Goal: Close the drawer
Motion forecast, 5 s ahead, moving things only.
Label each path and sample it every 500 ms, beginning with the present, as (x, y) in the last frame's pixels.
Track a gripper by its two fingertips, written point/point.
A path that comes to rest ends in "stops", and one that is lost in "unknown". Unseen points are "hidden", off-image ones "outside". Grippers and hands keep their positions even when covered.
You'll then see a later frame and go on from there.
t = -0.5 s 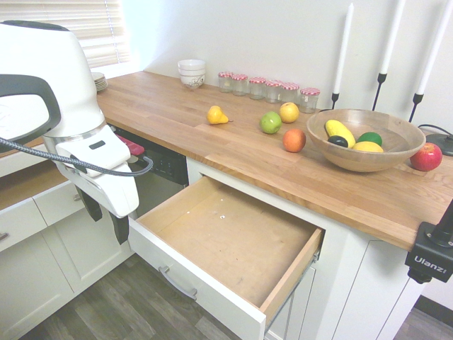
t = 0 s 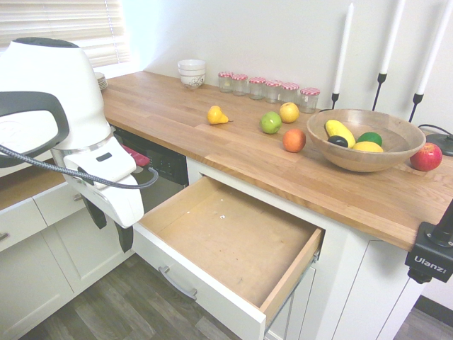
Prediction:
white-fronted wooden drawer: (224, 248) (224, 248) (224, 248) (224, 248) (224, 248) (224, 248) (224, 248) (224, 248) (227, 245) (237, 234) (248, 222)
gripper: (128, 247)/(105, 228) (141, 276)/(119, 255) (151, 310)/(129, 287) (156, 336)/(134, 313) (161, 332)/(140, 311) (161, 327)/(145, 311) (157, 321)/(149, 314) (161, 316)/(160, 315) (176, 299)/(176, 299) (191, 283)/(191, 283) (209, 264)/(209, 264)

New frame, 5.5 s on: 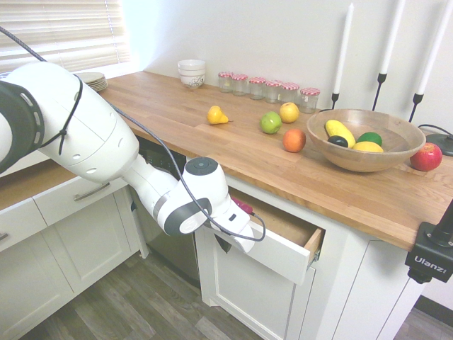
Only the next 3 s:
white-fronted wooden drawer: (260, 210) (267, 203) (272, 198) (274, 197) stops
gripper: (227, 249)/(227, 249) (234, 237)/(234, 237) (240, 230)/(240, 230) (238, 220)/(238, 220) (238, 228)/(238, 228) (218, 249)/(218, 249) (188, 250)/(188, 250)

